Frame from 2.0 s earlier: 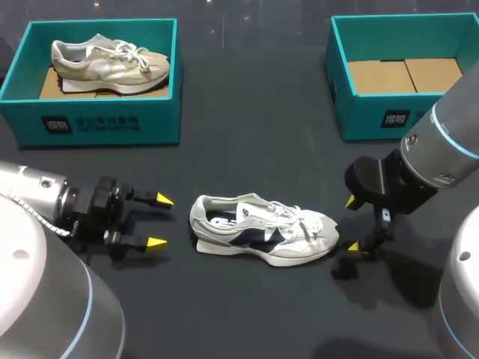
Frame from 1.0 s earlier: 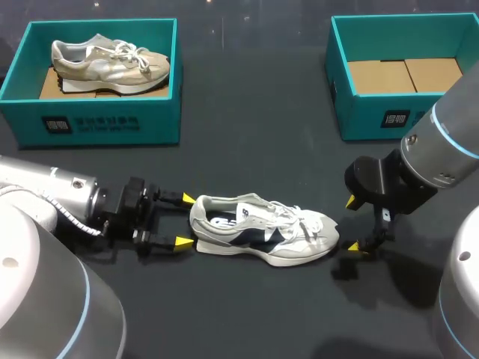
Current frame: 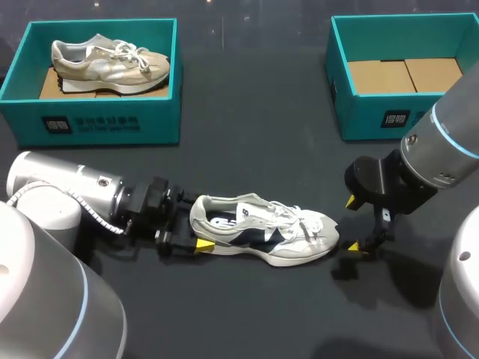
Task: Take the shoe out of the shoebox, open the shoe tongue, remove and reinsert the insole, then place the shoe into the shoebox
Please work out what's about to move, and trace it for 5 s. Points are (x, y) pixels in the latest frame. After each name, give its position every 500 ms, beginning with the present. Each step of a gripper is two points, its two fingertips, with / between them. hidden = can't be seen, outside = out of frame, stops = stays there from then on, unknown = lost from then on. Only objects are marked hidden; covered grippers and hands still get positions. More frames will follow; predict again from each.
robot's left gripper: (220, 213)/(214, 245) (228, 215)/(222, 247) stops
robot's right gripper: (353, 252)/(350, 214) (353, 252)/(350, 214) (353, 252)/(350, 214) (353, 252)/(350, 214) (353, 252)/(350, 214) (336, 239)/(344, 204) (292, 232)/(322, 207) (265, 222)/(303, 205) (228, 222)/(276, 215) (222, 223)/(269, 214) (232, 215)/(277, 208)

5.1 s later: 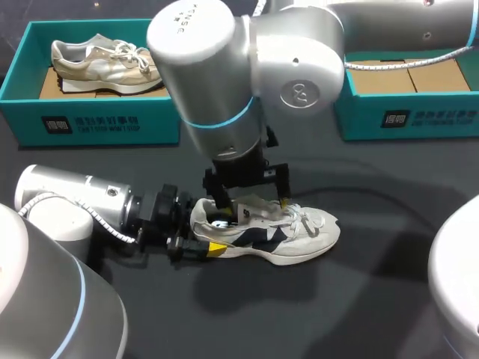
robot's right gripper: (234, 212)/(278, 205) (230, 213)/(273, 203) (225, 215)/(266, 203) (229, 219)/(267, 203) (235, 223)/(271, 206) (243, 223)/(277, 206) (260, 215)/(274, 208) (267, 212)/(272, 210) (280, 211)/(281, 210) (286, 211)/(287, 210) (305, 210)/(307, 210)

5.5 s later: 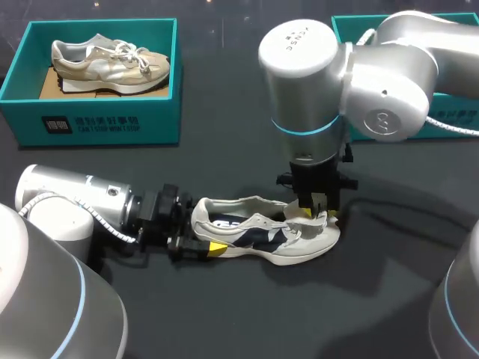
robot's right gripper: (313, 214)/(327, 215) (318, 218)/(339, 219) (315, 198)/(337, 196) (280, 173)/(294, 165) (254, 182)/(255, 182) (241, 194)/(241, 194) (239, 198)/(239, 198) (236, 209)/(236, 209) (237, 212)/(237, 212) (238, 221)/(238, 221) (245, 224)/(245, 224)

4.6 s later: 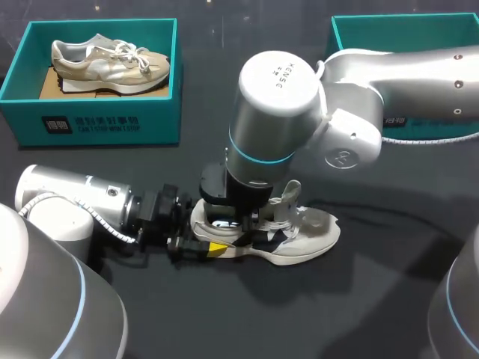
dark insole with white logo: (265, 234) (265, 234) (265, 234) (265, 234) (265, 235) (265, 235) (265, 233) (265, 231) (266, 227) (266, 223) (260, 219)
robot's right gripper: (239, 223)/(239, 223) (247, 224)/(247, 224) (258, 230)/(260, 219) (258, 238)/(260, 224) (256, 236)/(257, 233) (254, 235)/(255, 234) (257, 227)/(257, 226) (261, 221)/(261, 220) (267, 216)/(267, 215) (275, 211)/(275, 210) (263, 205)/(263, 204)

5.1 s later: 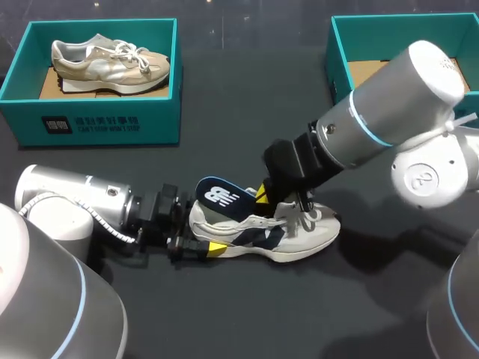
dark insole with white logo: (258, 218) (246, 216) (246, 216) (246, 216) (246, 216) (246, 216) (243, 214) (240, 211) (236, 209) (228, 183) (233, 163)
robot's right gripper: (259, 204)/(258, 203) (243, 205)/(243, 205) (240, 211)/(238, 196) (231, 210)/(232, 194) (224, 216)/(226, 204) (221, 217)/(223, 207) (218, 217)/(219, 212) (211, 207)/(211, 206) (210, 206)/(210, 204) (206, 176)/(205, 174) (208, 159)/(207, 158)

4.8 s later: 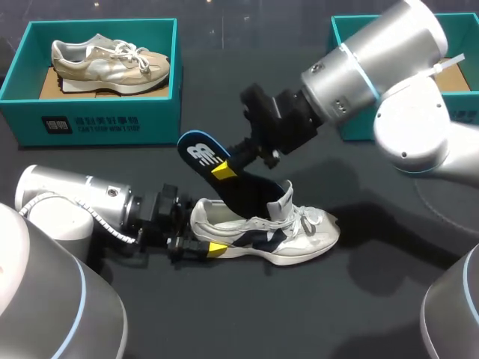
dark insole with white logo: (234, 181) (231, 136) (254, 138) (278, 128) (294, 149) (301, 176) stops
robot's left gripper: (229, 218)/(226, 248) (229, 218)/(226, 248) (229, 218)/(226, 248) (229, 218)/(226, 248) (229, 218)/(226, 248) (229, 218)/(226, 248) (229, 218)/(226, 248) (216, 214)/(214, 247) (214, 213)/(213, 246) (208, 206)/(204, 241) (206, 201)/(202, 236)
robot's right gripper: (214, 177)/(214, 175) (213, 132)/(213, 130) (235, 132)/(235, 130) (268, 120)/(268, 118) (276, 138)/(275, 136) (287, 159)/(286, 158) (289, 162)/(288, 160) stops

